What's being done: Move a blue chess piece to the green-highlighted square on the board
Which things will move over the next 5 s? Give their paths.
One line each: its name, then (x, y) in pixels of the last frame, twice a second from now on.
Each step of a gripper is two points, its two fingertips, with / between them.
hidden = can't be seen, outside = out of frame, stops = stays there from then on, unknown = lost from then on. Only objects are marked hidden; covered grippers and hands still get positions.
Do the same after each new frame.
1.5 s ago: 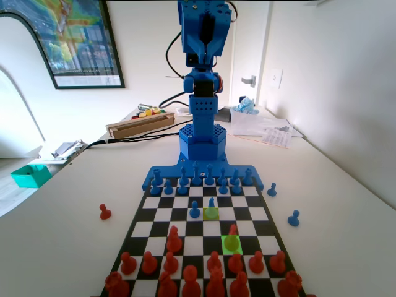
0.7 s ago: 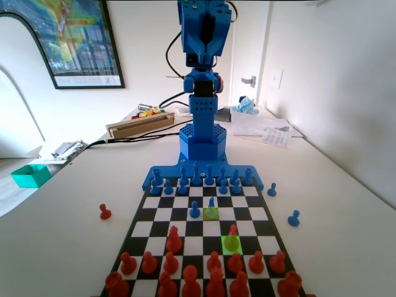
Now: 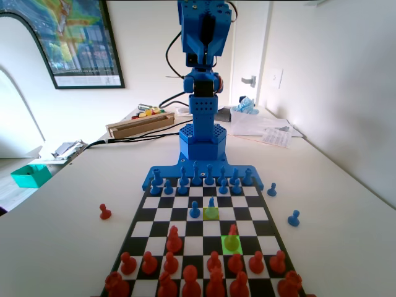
gripper: (199, 77)/(205, 77) (203, 63)/(203, 63) (203, 97)/(203, 97) (208, 175)/(210, 176) (215, 226)/(222, 230) (223, 235)/(231, 239) (232, 238)/(240, 241) (230, 240)/(239, 244) (227, 240)/(235, 243) (226, 242)/(234, 245) (228, 247)/(237, 251)

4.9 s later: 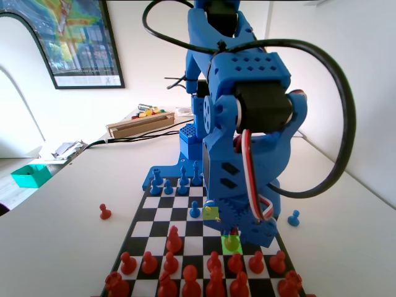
red chess knight: (232, 239) (232, 232) (232, 225) (219, 203) (142, 170) (103, 183) (91, 209) (90, 220) (91, 225) (92, 224) (94, 223)
gripper: (228, 247)/(237, 251) (224, 247)/(230, 249) (225, 246)/(227, 246) (217, 217)/(219, 218) (129, 176)/(130, 177) (101, 191)/(101, 192) (89, 216)/(90, 217) (88, 227)/(88, 227) (93, 231)/(93, 231) (102, 229)/(106, 244) (95, 206)/(99, 219)

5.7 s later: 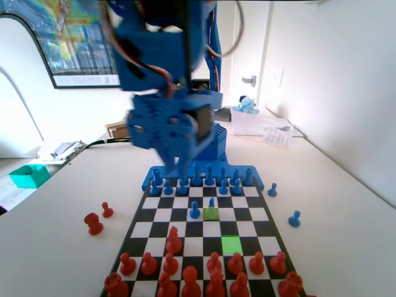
blue chess knight: (212, 209) (212, 209) (212, 209) (212, 209) (212, 209) (212, 209) (211, 207) (211, 205) (212, 208) (219, 228) (228, 237)
gripper: (169, 193)/(175, 195) (207, 198)/(213, 199) (206, 209)/(215, 212) (208, 217)/(218, 219) (209, 220)/(218, 223) (209, 221)/(217, 223) (208, 219)/(215, 221) (208, 219)/(210, 220) (205, 221)/(207, 221) (215, 243)/(217, 244) (224, 252)/(226, 253)

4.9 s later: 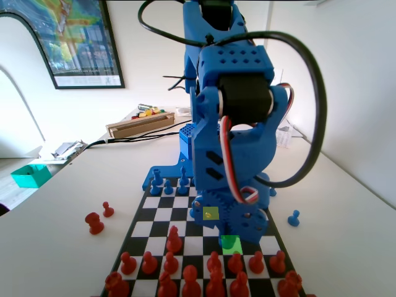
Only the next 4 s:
gripper: (222, 251)/(224, 251) (228, 254)/(230, 254) (229, 255)/(234, 256) (222, 256)/(238, 262) (235, 232)/(256, 238) (229, 140)/(231, 140) (209, 75)/(209, 75) (201, 86)/(201, 86) (199, 88)/(199, 88)

